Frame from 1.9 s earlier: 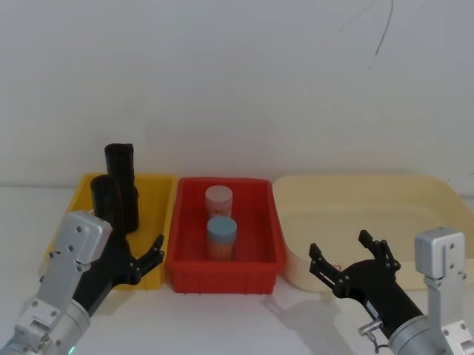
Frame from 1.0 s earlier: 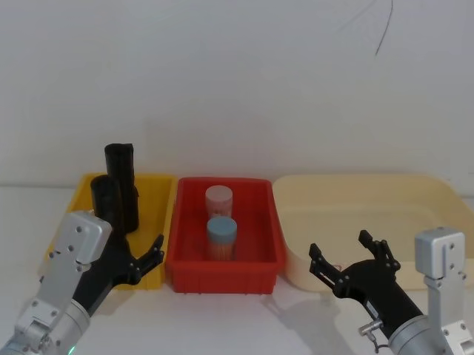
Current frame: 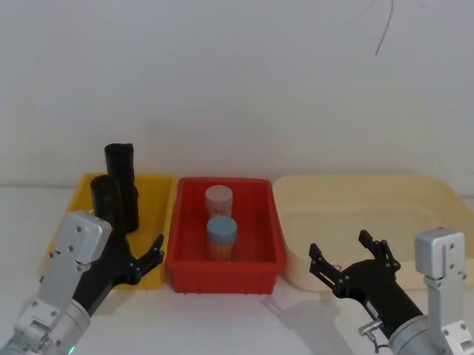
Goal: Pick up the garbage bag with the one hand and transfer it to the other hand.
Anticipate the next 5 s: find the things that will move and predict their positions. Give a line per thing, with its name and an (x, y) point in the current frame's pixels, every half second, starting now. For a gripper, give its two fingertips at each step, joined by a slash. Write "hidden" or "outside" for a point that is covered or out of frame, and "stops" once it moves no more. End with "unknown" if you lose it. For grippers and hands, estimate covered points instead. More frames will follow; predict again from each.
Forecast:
black garbage bag roll: (110, 219) (110, 219) (110, 219) (110, 219) (110, 219) (110, 219) (110, 219) (111, 218) (114, 218) (131, 211) (171, 196)
robot's left gripper: (112, 214)/(160, 238) (112, 214)/(160, 238) (99, 219)/(148, 241) (82, 225)/(132, 243) (80, 219)/(128, 236) (88, 205)/(134, 222) (94, 192)/(139, 208) (94, 185)/(134, 198) (106, 188)/(128, 195) (122, 174)/(141, 181) (161, 155)/(178, 162)

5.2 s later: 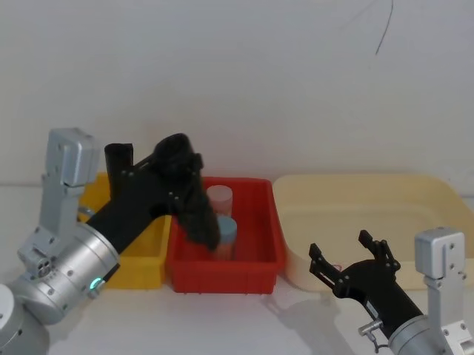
black garbage bag roll: (189, 191) (253, 193) (312, 199) (337, 200) (347, 197) (350, 195) stops
robot's left gripper: (181, 148)/(199, 157) (244, 144)/(261, 152) (310, 154)/(326, 161) (333, 153)/(349, 160) (342, 148)/(358, 155) (347, 145)/(364, 153) stops
robot's right gripper: (312, 249)/(359, 235) (312, 249)/(359, 235) (312, 249)/(359, 235) (312, 249)/(359, 235) (312, 249)/(359, 235) (324, 250)/(373, 233) (342, 255)/(392, 236) (327, 259)/(376, 236) (317, 251)/(365, 223) (321, 250)/(370, 220) (324, 244)/(374, 214)

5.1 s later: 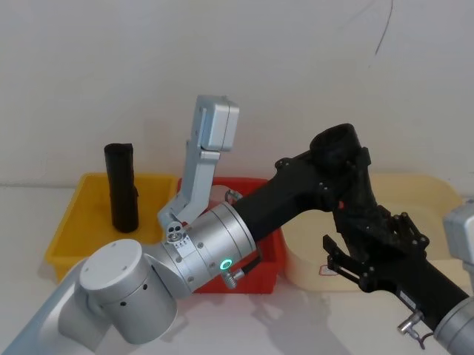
black garbage bag roll: (352, 195) (351, 195) (352, 195) (353, 195) (359, 189) (379, 170) (398, 154) (391, 196) (382, 240) stops
robot's left gripper: (348, 144)/(366, 152) (348, 144)/(366, 152) (348, 144)/(366, 152) (347, 143)/(368, 152) (337, 138)/(380, 158) (335, 138)/(382, 160) (335, 138)/(382, 160) (335, 137)/(382, 160) (335, 137)/(382, 160) (311, 140)/(358, 161) (242, 157)/(288, 176)
robot's right gripper: (324, 242)/(374, 212) (323, 234)/(368, 209) (333, 225)/(362, 210) (333, 227)/(362, 213) (331, 225)/(360, 211) (346, 205)/(375, 194) (370, 186)/(396, 176) (382, 185)/(410, 174) (398, 179)/(439, 167) (385, 167)/(426, 153) (334, 171)/(370, 152)

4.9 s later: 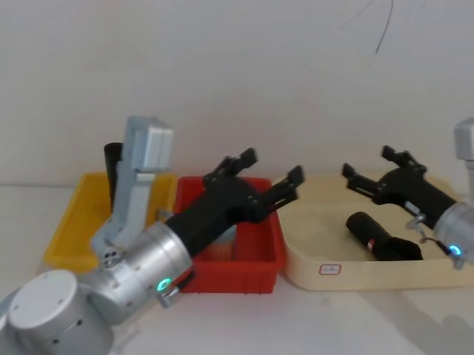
robot's left gripper: (254, 152)/(300, 172) (196, 184)/(242, 201) (179, 197)/(225, 213) (173, 201)/(219, 217) stops
robot's right gripper: (343, 169)/(381, 151) (282, 187)/(313, 164) (234, 208)/(261, 182) (210, 221)/(237, 194) (199, 226)/(226, 200) (196, 225)/(222, 200) (202, 227)/(228, 203) (209, 227)/(235, 204) (208, 234)/(233, 210) (207, 238)/(232, 214) (207, 237)/(228, 217)

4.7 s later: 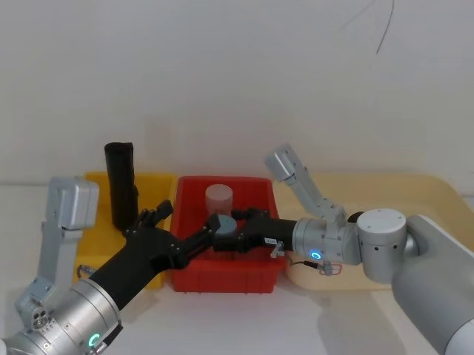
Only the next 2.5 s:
toothpick jar with blue lid: (221, 240) (223, 238) (235, 214) (287, 173) (338, 189) (340, 233)
robot's right gripper: (205, 239)/(231, 215) (210, 233)/(227, 217) (224, 205)/(242, 189) (278, 163)/(299, 150) (327, 182)/(349, 170) (329, 203)/(364, 183)

